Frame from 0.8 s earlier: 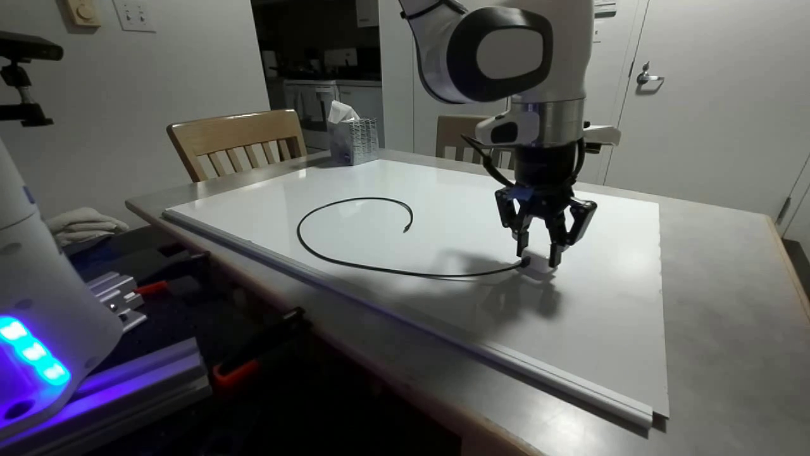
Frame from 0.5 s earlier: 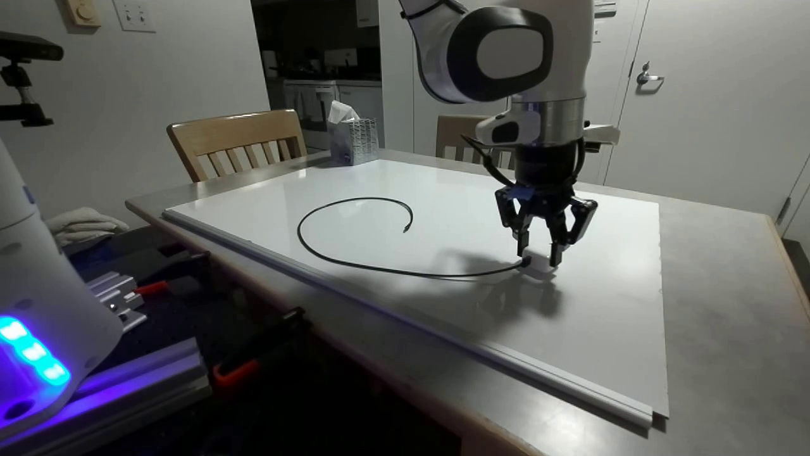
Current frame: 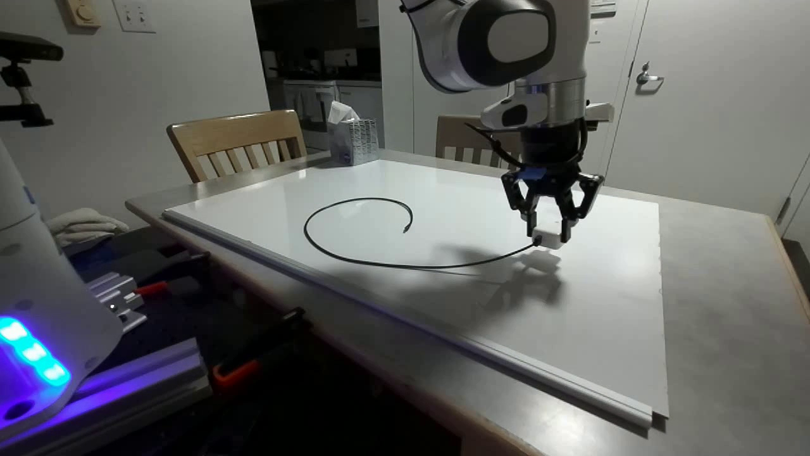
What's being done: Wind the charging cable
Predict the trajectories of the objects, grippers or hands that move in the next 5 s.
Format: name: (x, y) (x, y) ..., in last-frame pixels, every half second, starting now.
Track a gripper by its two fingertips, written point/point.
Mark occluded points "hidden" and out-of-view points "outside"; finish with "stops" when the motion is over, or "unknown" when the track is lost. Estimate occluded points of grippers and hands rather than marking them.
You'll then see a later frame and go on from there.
black cable with white charger: (406, 237) (406, 237) (406, 237) (410, 230) (414, 223) (408, 218) (402, 215) (398, 213) (395, 212) (391, 210) (383, 209)
gripper: (535, 234)/(564, 238) (535, 233)/(564, 237) (535, 233)/(564, 237) (539, 205)/(568, 206) (523, 186)/(549, 184) (509, 180)/(533, 176) (481, 160)/(500, 155) (474, 161)/(492, 156) (452, 156)/(466, 151) (454, 157)/(469, 151) (424, 157)/(434, 153)

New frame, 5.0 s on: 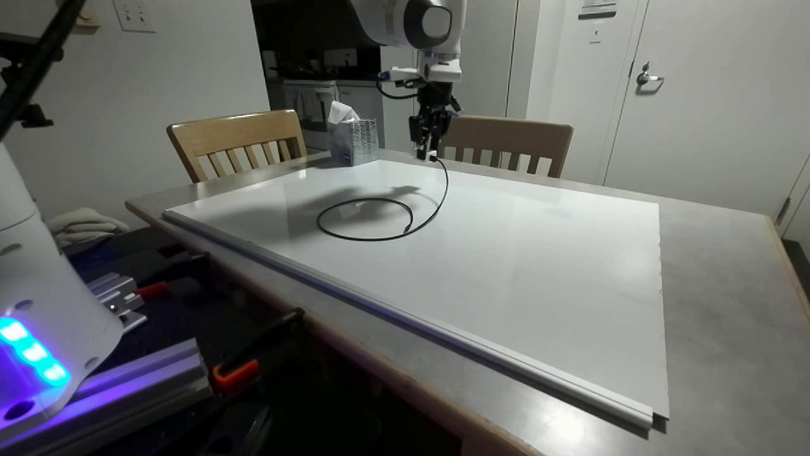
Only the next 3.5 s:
gripper: (424, 157)/(434, 153) (401, 172)/(406, 167) (399, 176)/(402, 171) (380, 179)/(381, 175) (369, 184)/(365, 182) (376, 185)/(368, 185) (384, 184)/(377, 179) (377, 149)/(384, 144)

